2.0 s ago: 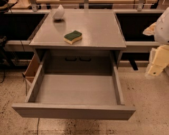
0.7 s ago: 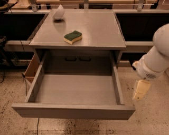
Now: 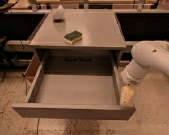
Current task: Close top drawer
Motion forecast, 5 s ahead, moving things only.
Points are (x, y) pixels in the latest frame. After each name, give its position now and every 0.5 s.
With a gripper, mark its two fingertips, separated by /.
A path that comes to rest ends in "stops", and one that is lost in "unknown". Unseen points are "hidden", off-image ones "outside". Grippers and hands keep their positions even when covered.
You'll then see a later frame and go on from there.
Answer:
gray top drawer: (77, 84) (77, 84) (77, 84) (77, 83) (77, 80) (77, 76) (77, 75) (77, 72) (78, 69) (78, 66) (78, 65)
robot gripper with yellow fingers: (123, 104)/(121, 74) (119, 110)/(119, 79) (116, 115)/(115, 83) (112, 112)/(111, 87) (109, 105)/(107, 89) (105, 97)/(104, 76) (102, 91)/(98, 65) (101, 88)/(97, 68) (100, 83)/(97, 69) (98, 78)/(97, 70) (98, 77)/(97, 72)

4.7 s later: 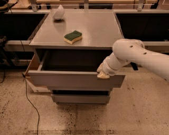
robot gripper with yellow fingers: (98, 76)/(97, 71) (98, 77)/(97, 72) (98, 78)/(98, 74) (103, 79)/(102, 75) (107, 80)/(107, 77) (112, 85)/(113, 82) (113, 89)/(114, 86) (110, 86)/(110, 83) (107, 82)/(107, 80) (105, 80)/(105, 77) (102, 77)/(103, 75)

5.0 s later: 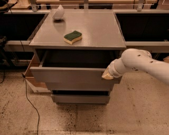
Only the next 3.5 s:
gray top drawer: (78, 62) (79, 60) (79, 59) (79, 57) (79, 56) stops
robot gripper with yellow fingers: (102, 77)/(103, 75) (101, 73)/(102, 71) (100, 71)/(101, 69) (100, 68)/(101, 67) (100, 66)/(100, 64) (103, 71)/(104, 67) (106, 77)/(108, 69) (108, 80)/(111, 71)

